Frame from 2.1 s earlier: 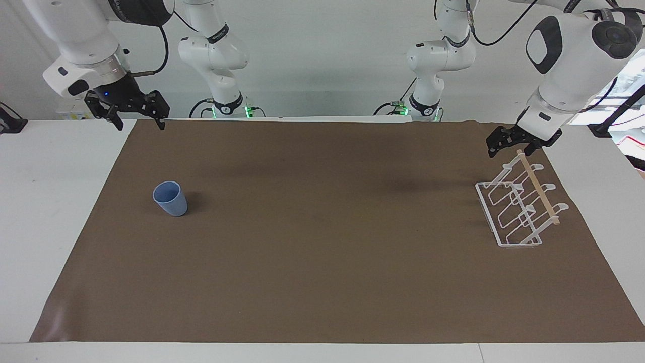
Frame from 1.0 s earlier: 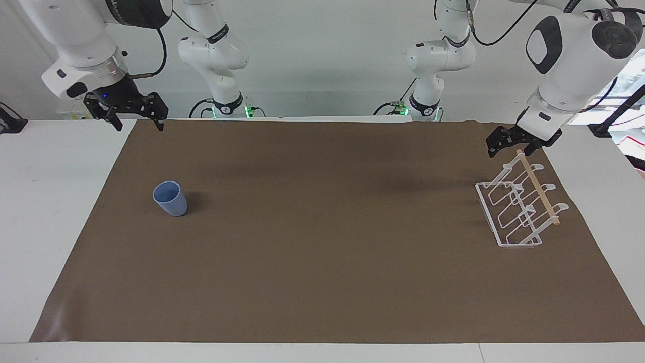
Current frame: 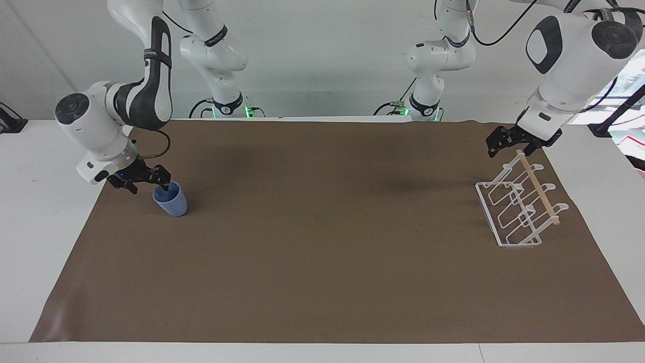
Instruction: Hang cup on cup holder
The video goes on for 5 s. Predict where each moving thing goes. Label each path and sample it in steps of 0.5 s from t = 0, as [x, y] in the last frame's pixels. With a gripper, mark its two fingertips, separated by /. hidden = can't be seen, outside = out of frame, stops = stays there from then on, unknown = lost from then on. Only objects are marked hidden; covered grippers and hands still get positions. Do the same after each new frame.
blue cup: [170, 199] [170, 199] [173, 197] [197, 182] [254, 150] [317, 133] [357, 129] [367, 129] stops
robot's left gripper: [493, 153]/[527, 152] [493, 153]/[527, 152] [492, 153]/[526, 152] [492, 146]/[525, 144] [482, 150]/[509, 140] [436, 147]/[449, 125] [398, 130]/[396, 102] [378, 131]/[373, 104] [370, 143]/[366, 117] [371, 148]/[366, 124] [369, 148]/[365, 127]
robot's right gripper: [137, 192]/[166, 189] [144, 200]/[166, 198] [159, 200]/[160, 200] [189, 188]/[190, 187] [251, 156]/[251, 155] [310, 142]/[310, 141] [349, 137]/[349, 136] [356, 138]/[357, 137] stops

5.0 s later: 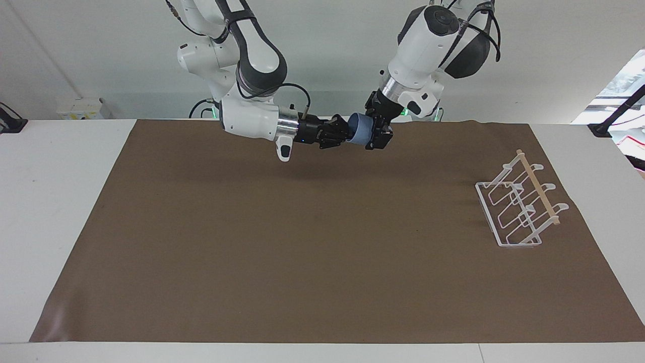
blue cup: [368, 129] [371, 133] [441, 157] [509, 169] [539, 183] [545, 190] [551, 194] [545, 200] [531, 206] [525, 210] [522, 214]
robot's left gripper: [369, 148]/[365, 127] [372, 151]/[367, 130] [449, 173]/[439, 153] [525, 183]/[519, 161] [544, 203]/[542, 177] [554, 207]/[551, 181] [563, 209]/[557, 183] [555, 216]/[549, 192] [548, 221]/[542, 194] [542, 221]/[534, 191] [524, 231]/[527, 200]
robot's right gripper: [359, 138]/[360, 137] [352, 150]/[360, 141] [300, 172]/[317, 154] [210, 187]/[238, 175] [137, 143]/[176, 138] [118, 123]/[158, 121] [121, 123]/[161, 121] [123, 120]/[162, 119] stops

